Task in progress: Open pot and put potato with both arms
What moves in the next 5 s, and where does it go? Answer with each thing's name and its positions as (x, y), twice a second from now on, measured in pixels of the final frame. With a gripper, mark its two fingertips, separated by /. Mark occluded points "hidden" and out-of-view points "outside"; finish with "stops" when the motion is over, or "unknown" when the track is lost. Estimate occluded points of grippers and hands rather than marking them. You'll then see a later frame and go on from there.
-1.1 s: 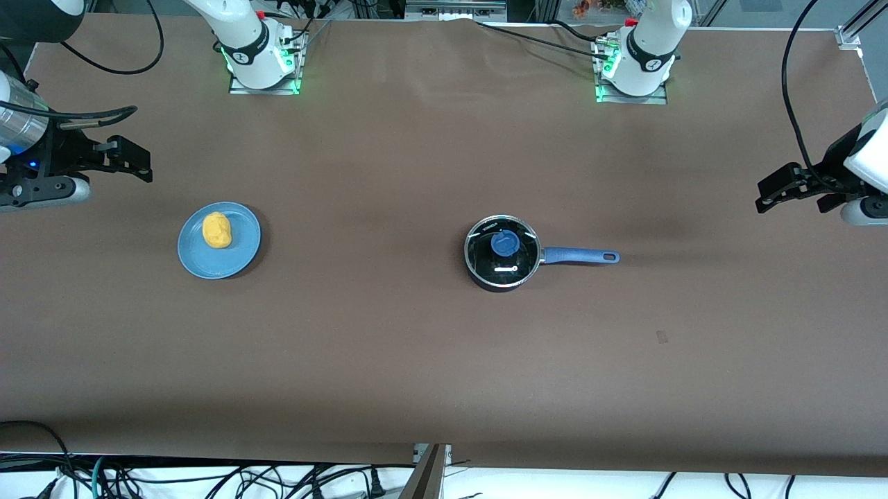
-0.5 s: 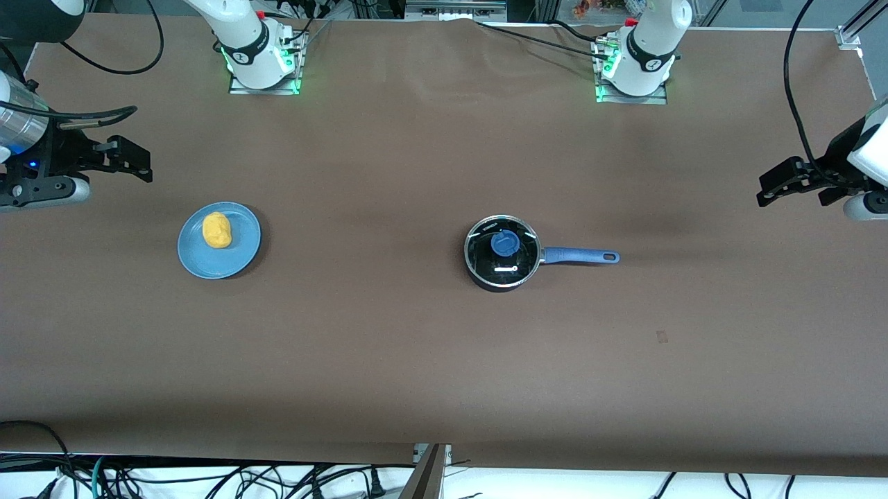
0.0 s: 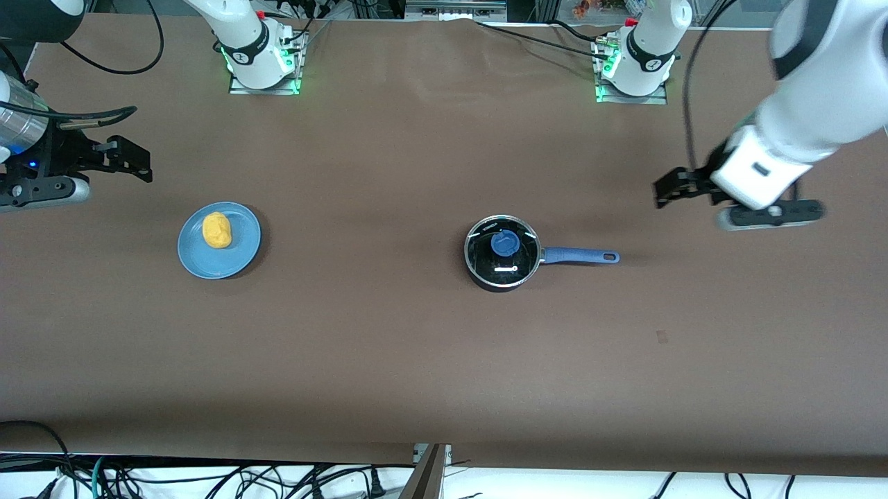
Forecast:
yellow potato: (216, 230) (216, 230) (216, 230) (216, 230) (216, 230) (216, 230) (216, 230) (216, 230) (226, 233) (251, 240) (334, 243)
glass lid with blue knob: (502, 251) (502, 251) (502, 251) (502, 251) (502, 251) (502, 251) (502, 251) (503, 252) (530, 255) (582, 259) (618, 260)
robot's left gripper: (662, 203)/(713, 199) (560, 212)/(606, 206) (503, 234)/(545, 225) (488, 242)/(526, 231) (488, 248)/(525, 236) (488, 249)/(524, 237) (490, 249)/(520, 239) (493, 251)/(516, 244) (509, 254)/(532, 245) (579, 258)/(606, 251) (671, 273)/(700, 271)
robot's right gripper: (90, 184)/(147, 177) (90, 184)/(147, 177) (91, 185)/(149, 179) (133, 226)/(183, 219) (153, 243)/(196, 237) (174, 240)/(213, 234) (192, 237)/(228, 232) (200, 238)/(232, 233) (203, 240)/(225, 237) (238, 246)/(261, 242) (363, 241)/(387, 243)

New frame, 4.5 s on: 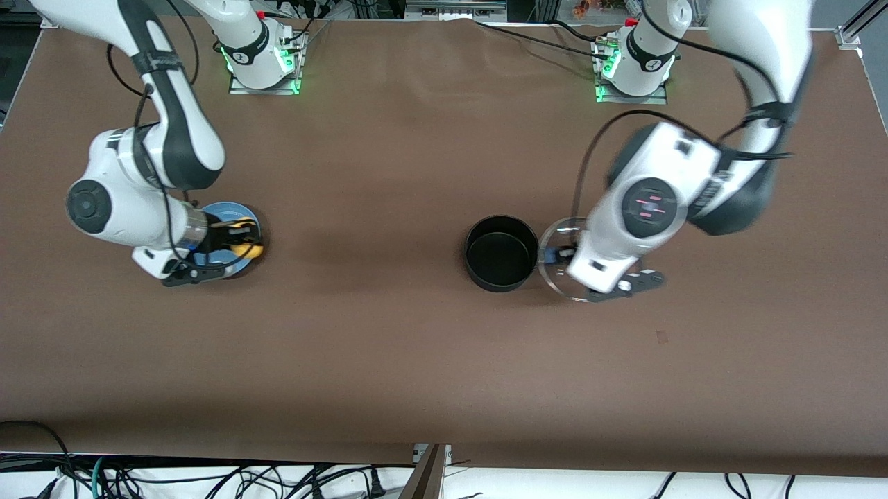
yellow potato: (246, 240) (328, 243) (411, 246) (494, 249) stops
glass lid with blue knob: (580, 259) (615, 260) (650, 260) (686, 261) (692, 262) (697, 264) stops
robot's left gripper: (571, 257)/(598, 250) (668, 271)/(697, 270) (688, 270)/(715, 272) (683, 256)/(709, 260) (698, 260)/(739, 267) (732, 278)/(777, 281) (788, 269)/(838, 267) (795, 228)/(850, 224) (791, 195)/(850, 190) (785, 195)/(841, 190) unknown
robot's right gripper: (232, 246)/(255, 241) (353, 241)/(378, 243) (456, 255)/(478, 261) (489, 251)/(510, 256) (467, 245)/(503, 252) (375, 261)/(418, 262) (227, 250)/(275, 245) (117, 212)/(168, 207) (51, 172)/(112, 172) (54, 166)/(115, 163) unknown

